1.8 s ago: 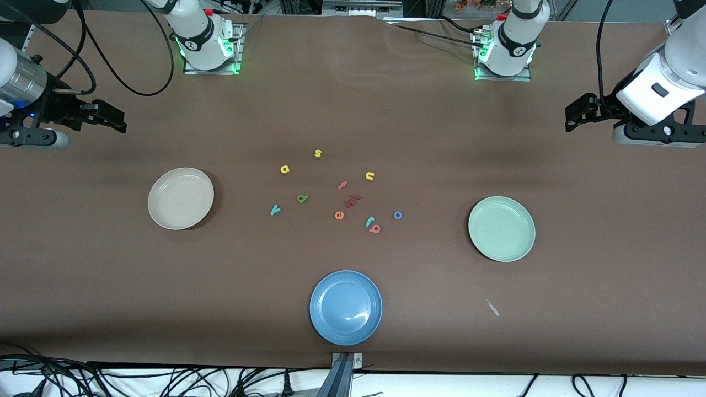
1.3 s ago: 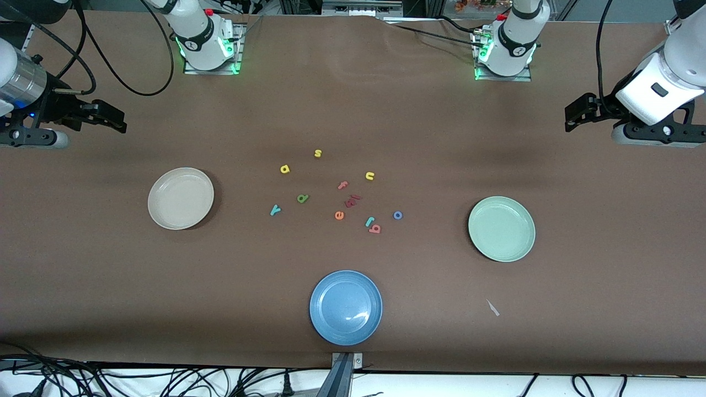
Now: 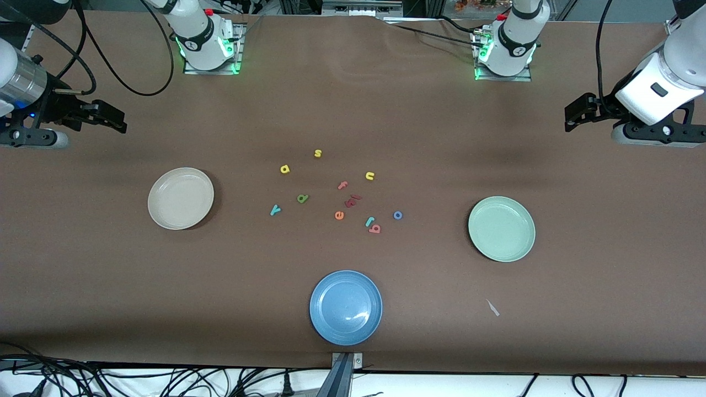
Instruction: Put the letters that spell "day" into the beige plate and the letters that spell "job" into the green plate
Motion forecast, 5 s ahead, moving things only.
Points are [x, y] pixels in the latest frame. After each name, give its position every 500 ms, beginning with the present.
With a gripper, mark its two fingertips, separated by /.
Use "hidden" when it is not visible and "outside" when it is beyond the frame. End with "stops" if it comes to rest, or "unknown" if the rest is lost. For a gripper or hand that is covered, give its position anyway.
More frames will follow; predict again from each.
robot's left gripper: [567, 127]/[612, 130] [567, 127]/[612, 130] [563, 127]/[608, 130] [563, 126]/[608, 130] [563, 126]/[608, 130] [563, 126]/[608, 130] [563, 126]/[608, 130] [563, 126]/[608, 130] [562, 126]/[607, 130] [549, 129]/[594, 134] [518, 152]/[560, 157]

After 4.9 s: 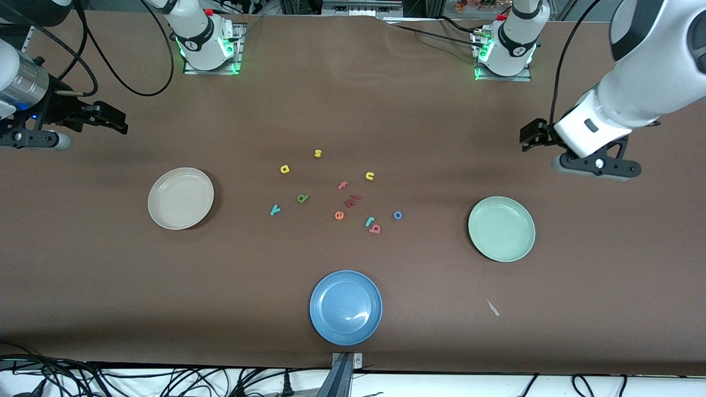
robot's left gripper: [525, 146]/[568, 152] [464, 167]/[504, 170] [426, 188]/[464, 193] [397, 195]/[430, 202] [389, 201]/[411, 206] [385, 201]/[404, 206] [388, 206]/[405, 211] [391, 210]/[405, 214] [396, 212]/[403, 214] [436, 218]/[444, 220] [489, 223]/[497, 225]
robot's right gripper: [83, 128]/[125, 130] [95, 129]/[137, 130] [132, 137]/[173, 139] [209, 167]/[245, 170] [245, 185]/[274, 193] [255, 195]/[280, 207] [259, 200]/[283, 213] [263, 204]/[282, 215] [269, 210]/[281, 218] [273, 214]/[277, 216] [265, 210]/[269, 212]

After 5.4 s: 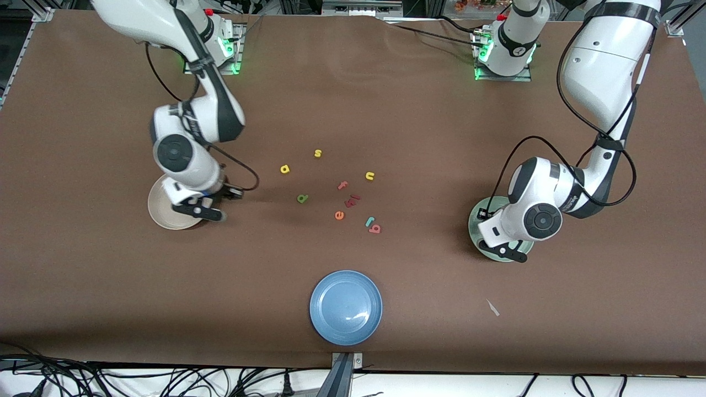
robot's left gripper: [486, 216]/[501, 221] [449, 219]/[479, 230] [404, 226]/[434, 235] [369, 230]/[398, 238] [363, 224]/[389, 229] [366, 229]/[381, 232] [368, 230]/[378, 232] [369, 232]/[380, 234] [400, 232]/[411, 234] [452, 234]/[463, 237] [481, 229]/[491, 233]
robot's right gripper: [225, 196]/[229, 197] [166, 187]/[171, 187] [164, 186]/[184, 185] [196, 181]/[225, 178] [241, 174]/[270, 172] [263, 169]/[291, 166] [267, 171]/[294, 165] [273, 171]/[295, 166] [276, 171]/[292, 167] [279, 172]/[288, 169] [273, 176]/[281, 174]

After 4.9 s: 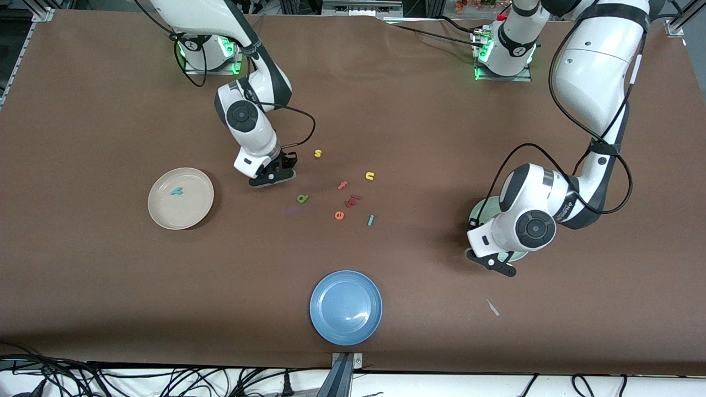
robot's left gripper: [479, 230]/[489, 234] [479, 224]/[500, 233] [414, 205]/[445, 213] [358, 186]/[386, 195] [361, 209]/[380, 218] [366, 214]/[373, 216] [386, 219]/[388, 220] [445, 224]/[447, 224] [494, 219]/[497, 220] [488, 213]/[504, 222] [492, 206]/[526, 222]
robot's right gripper: [277, 174]/[285, 172] [247, 185]/[255, 184] [203, 192]/[212, 191] [172, 195]/[189, 192] [200, 191]/[229, 190] [248, 189]/[275, 197] [281, 195]/[306, 206] [290, 195]/[313, 207] [294, 194]/[312, 203] [300, 197]/[309, 202] [301, 198]/[308, 202]

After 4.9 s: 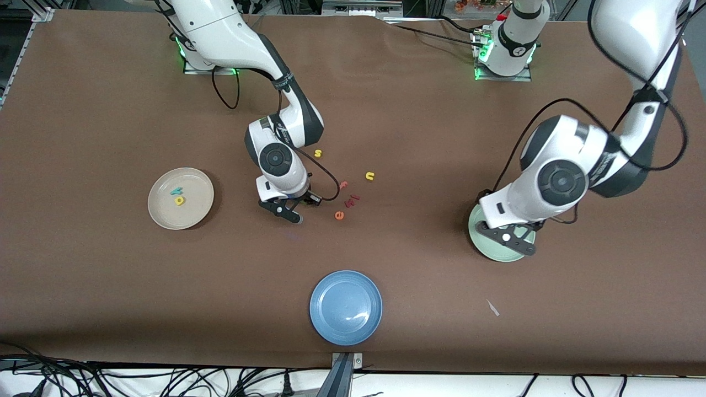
robot's left gripper: [485, 206]/[517, 221] [544, 211]/[584, 221] [586, 199]/[628, 204] [595, 174]/[638, 176] [602, 156]/[644, 156] [609, 151]/[650, 150] [604, 152]/[646, 152] [599, 152]/[641, 152] [595, 151]/[638, 152] stops
robot's right gripper: [301, 198]/[308, 202] [272, 200]/[280, 202] [230, 197]/[239, 197] [183, 196]/[192, 195] [173, 196]/[199, 194] [183, 188]/[215, 188] [192, 175]/[227, 175] [164, 157]/[204, 156] [111, 124]/[153, 122] [74, 125]/[118, 124] [71, 129]/[115, 128]

